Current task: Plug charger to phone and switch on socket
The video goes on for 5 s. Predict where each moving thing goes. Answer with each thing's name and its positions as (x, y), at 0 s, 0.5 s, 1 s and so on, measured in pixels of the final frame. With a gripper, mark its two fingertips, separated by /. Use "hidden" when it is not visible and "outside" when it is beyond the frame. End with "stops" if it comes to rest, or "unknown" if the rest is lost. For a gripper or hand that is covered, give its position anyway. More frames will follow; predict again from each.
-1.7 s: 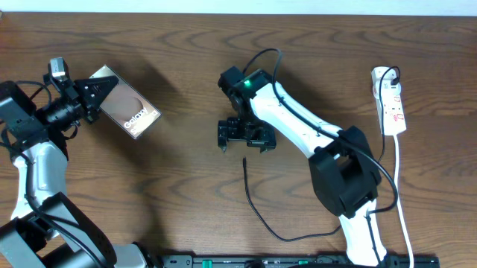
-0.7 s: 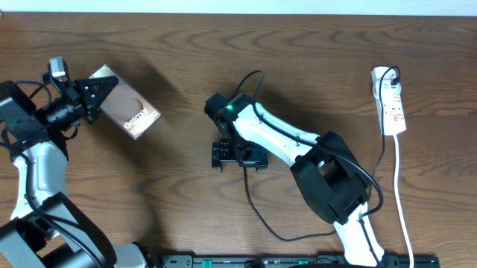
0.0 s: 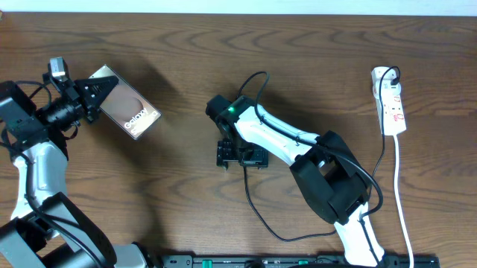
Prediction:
robot's right gripper: (228, 167)/(257, 168) (235, 167)/(251, 168) (239, 167)/(246, 168) (242, 167)/(243, 167) (242, 167)/(243, 167) (241, 171)/(243, 171) (241, 176)/(242, 176) (237, 171)/(243, 172) (240, 168)/(245, 169) (236, 172)/(242, 173) (238, 171)/(241, 172)

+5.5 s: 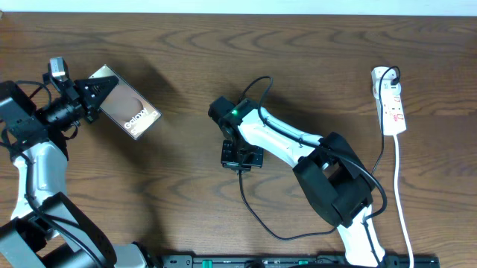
Galaxy phone: (124, 102) (124, 102) (124, 102) (124, 102) (124, 102) (123, 103) (129, 103) (138, 103) (142, 103) stops
black charger cable: (336, 229) (337, 230) (338, 231) (337, 231) (333, 223) (320, 206) (314, 198) (310, 195) (307, 193) (305, 191) (304, 190)
robot's left gripper: (116, 80)/(116, 79) (116, 80)/(116, 79) (116, 80)/(116, 79) (116, 80)/(116, 79) (116, 80)/(116, 79) (117, 81)/(117, 80) (120, 81)/(119, 80) (140, 80)/(140, 79) stops
robot's right gripper: (240, 171)/(240, 171) (239, 176)/(240, 176) (240, 180)/(240, 180) (238, 187)/(238, 187) (226, 175)/(226, 175) (193, 157)/(193, 157) (185, 153)/(185, 153) (182, 149)/(182, 149) (175, 152)/(175, 152) stops

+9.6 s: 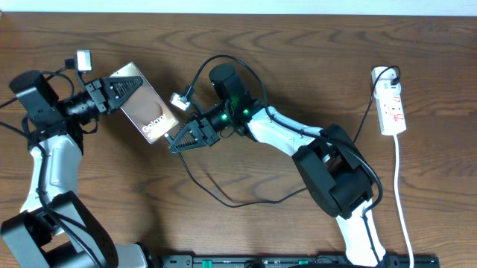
Galaxy phone: (142, 103) (145, 103) (145, 102) (146, 102) (148, 103) (149, 107) (148, 122) (147, 135) (149, 140) (152, 144) (154, 148)
black charger cable: (304, 189) (303, 188) (303, 188) (304, 188) (304, 188) (306, 189) (309, 192) (312, 193) (313, 195) (315, 196) (316, 197)
robot's left gripper: (141, 80)/(141, 80) (145, 80)/(145, 80) (145, 80)/(145, 80) (145, 79)/(145, 79) (148, 80)/(148, 80) (147, 83)/(148, 83) (143, 106)/(144, 105) (146, 126)/(146, 125) (148, 130)/(149, 129) (149, 132)/(150, 131) (149, 136)/(150, 135)
robot's right gripper: (171, 149)/(171, 149) (171, 149)/(171, 149) (172, 147)/(172, 147) (172, 146)/(172, 146) (173, 145)/(170, 137) (181, 134)/(178, 127) (189, 124)/(187, 118) stops

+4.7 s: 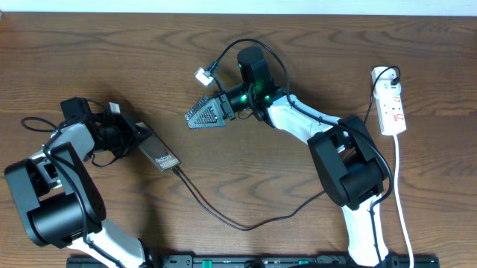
Galaxy phone: (154, 146) (154, 149) (155, 151) (157, 153) (158, 153) (159, 153) (161, 154) (163, 154) stops
black charger cable: (316, 197) (317, 197) (317, 198) (318, 199) (318, 200) (318, 201) (320, 203) (321, 205) stops
robot's left gripper: (149, 133)/(150, 132) (149, 136)/(150, 135) (150, 139)/(151, 138) (150, 141)/(155, 133) (149, 142)/(156, 129) (150, 144)/(158, 129) (149, 147)/(158, 131) (149, 152)/(158, 135) (148, 155)/(158, 139) (149, 160)/(158, 143) (149, 163)/(159, 145)

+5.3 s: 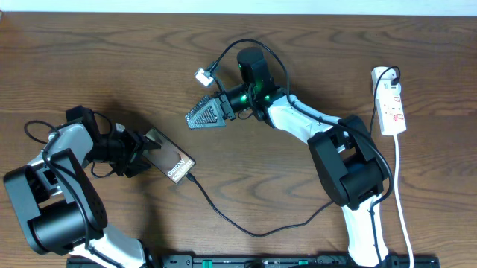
robot's left gripper: (149, 164)/(159, 147) (137, 164)/(151, 147) (143, 123)/(161, 114) (157, 106)/(178, 100) (153, 105)/(175, 99) (153, 105)/(174, 99) (152, 108)/(174, 102) (151, 109)/(172, 102) (151, 110)/(173, 103) stops
robot's right gripper: (190, 124)/(188, 119) (190, 124)/(188, 119) (187, 121)/(197, 124) (239, 107)/(260, 118) (337, 34)/(374, 46) (435, 54)/(458, 74) (398, 84)/(414, 99) (387, 88)/(412, 98) (384, 85)/(412, 93) (376, 85)/(400, 95) (374, 88)/(397, 98)

